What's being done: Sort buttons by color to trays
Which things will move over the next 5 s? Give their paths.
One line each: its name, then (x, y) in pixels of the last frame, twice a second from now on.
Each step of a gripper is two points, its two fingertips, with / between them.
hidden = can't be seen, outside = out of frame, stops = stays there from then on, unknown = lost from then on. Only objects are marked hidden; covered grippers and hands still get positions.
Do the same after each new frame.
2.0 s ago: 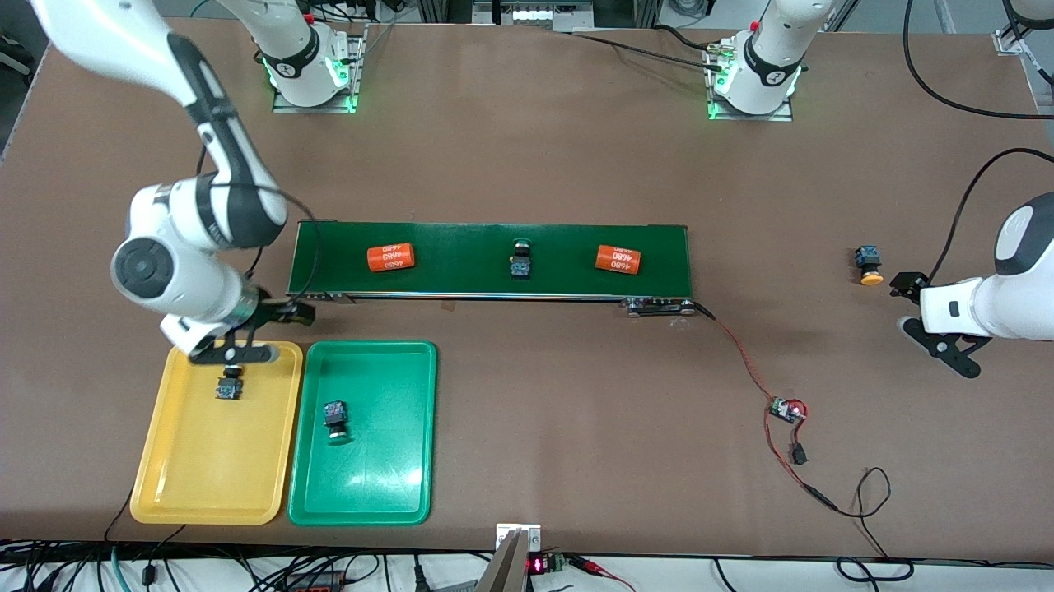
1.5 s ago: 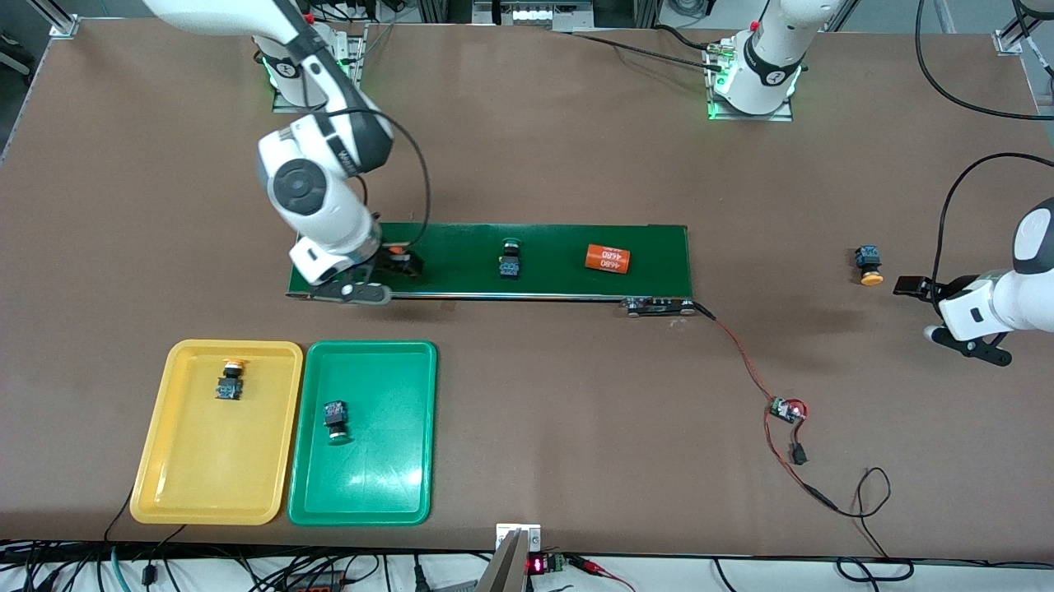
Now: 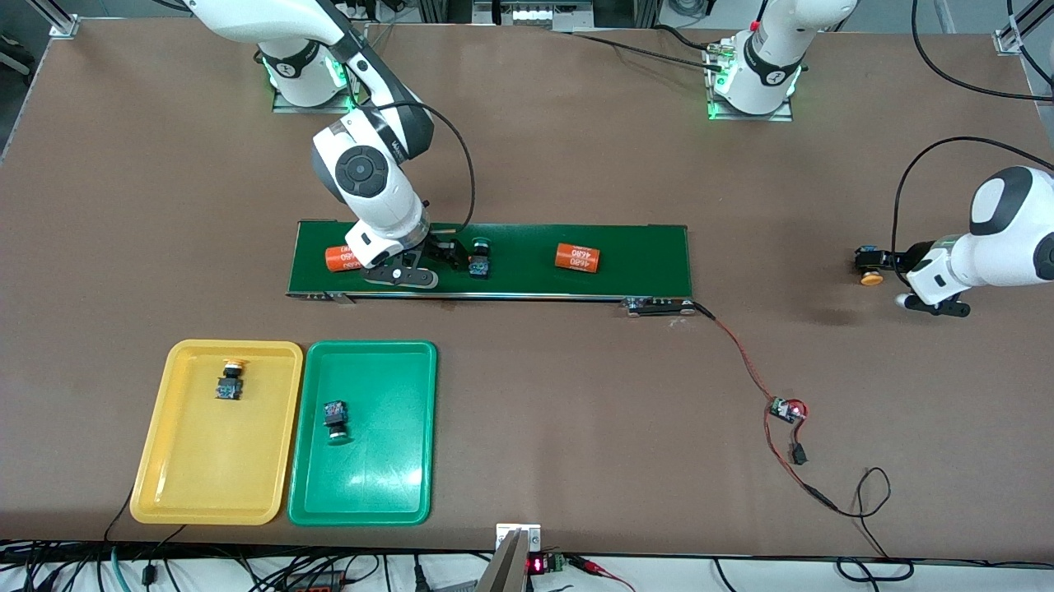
orange cylinder: (348, 257) (337, 257) (327, 257) (317, 257) (306, 257) (295, 257) (288, 257) hidden hidden hidden hidden
orange cylinder: (576, 258) (566, 258) (555, 257) (544, 257) (533, 257) (523, 256) (511, 255) (501, 255) (491, 255) (482, 255) (472, 255)
green push button: (479, 258) (469, 258) (458, 257) (447, 256) (439, 255) (425, 257) (407, 283) (399, 341) (392, 398) (404, 410) (407, 413)
yellow push button: (868, 265) (865, 266) (861, 267) (856, 268) (800, 266) (743, 260) hidden hidden (619, 260) (618, 258) (610, 258)
robot's left gripper: (858, 261)/(897, 267) (852, 260)/(890, 265) (853, 261)/(873, 264) (848, 264)/(865, 267) (792, 262)/(810, 268) (699, 248)/(718, 252) (656, 251)/(676, 253) (627, 250)/(646, 252) (618, 257)/(648, 258) (622, 275)/(672, 272) (652, 288)/(705, 281)
robot's right gripper: (410, 262)/(453, 266) (408, 265)/(451, 266) (405, 265)/(449, 266) (405, 264)/(448, 266) (406, 262)/(449, 263) (419, 265)/(440, 265) (366, 288)/(388, 286) (358, 371)/(380, 366) (383, 406)/(403, 400) (377, 416)/(408, 406) (367, 412)/(410, 398)

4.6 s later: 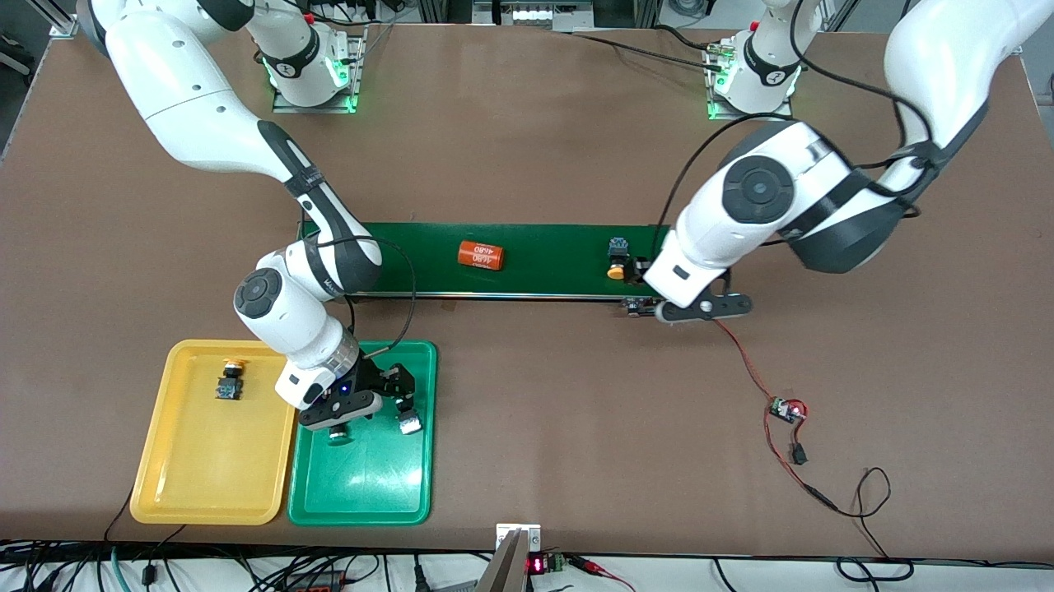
orange cylinder: (479, 255) (470, 255) (461, 255) (451, 255) (440, 254) (430, 253) (421, 253) (411, 253) (402, 252) (392, 252) (381, 252)
yellow push button: (618, 258) (608, 258) (598, 258) (587, 258) (577, 258) (567, 258) (558, 258) (549, 258) (539, 257) (529, 257) (518, 257)
robot's left gripper: (638, 282)/(690, 277) (655, 288)/(707, 281) (656, 287)/(710, 280) (702, 271)/(760, 265) (818, 263)/(877, 246) (907, 243)/(973, 239) (885, 241)/(951, 241) (898, 249)/(963, 248) (913, 243)/(979, 241) (907, 228)/(972, 226) (920, 229)/(985, 226)
robot's right gripper: (372, 416)/(410, 404) (365, 411)/(408, 398) (337, 359)/(384, 344) (306, 263)/(358, 252) (309, 209)/(358, 201) (369, 199)/(415, 196) (390, 214)/(435, 211) (393, 219)/(438, 218) (394, 223)/(439, 224) stops

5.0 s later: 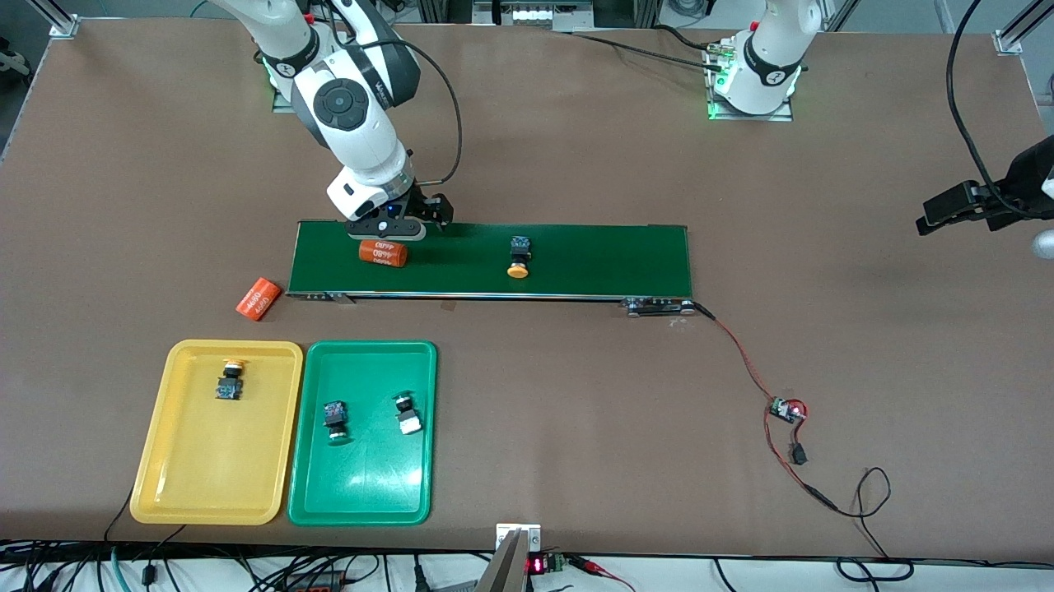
orange cylinder: (382, 252) (372, 252) (361, 252) (351, 251) (341, 250) (331, 250) (322, 250) (313, 250) (303, 250) (294, 251) (272, 256)
yellow push button: (519, 257) (509, 257) (498, 257) (487, 257) (477, 257) (468, 257) (458, 257) (449, 257) (442, 257) (436, 257) (427, 265)
robot's right gripper: (396, 228)/(441, 229) (397, 229)/(441, 230) (397, 229)/(441, 230) (397, 229)/(441, 231) (392, 244)/(437, 246) (399, 255)/(444, 257) (401, 256)/(445, 260) (406, 254)/(450, 258) (411, 254)/(454, 258) (424, 257)/(451, 259) (422, 268)/(443, 269)

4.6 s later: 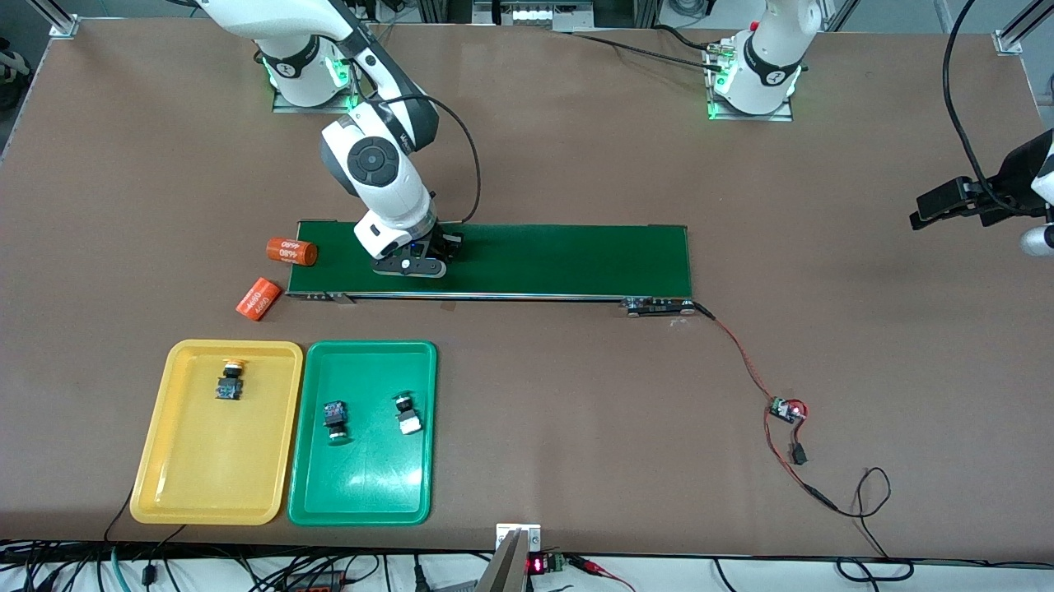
orange cylinder: (292, 252) (266, 254) (257, 247) stops
yellow push button: (435, 257) (417, 278) (337, 334) (264, 373) (268, 378) (271, 383) stops
robot's right gripper: (427, 258)/(448, 259) (411, 281)/(432, 281) (301, 350)/(325, 345) (252, 380)/(274, 372) (253, 387)/(274, 380) (240, 390)/(277, 378) (228, 394)/(276, 379) (199, 330)/(250, 315) (133, 245)/(193, 236) (111, 194)/(175, 189) (96, 188)/(160, 185)

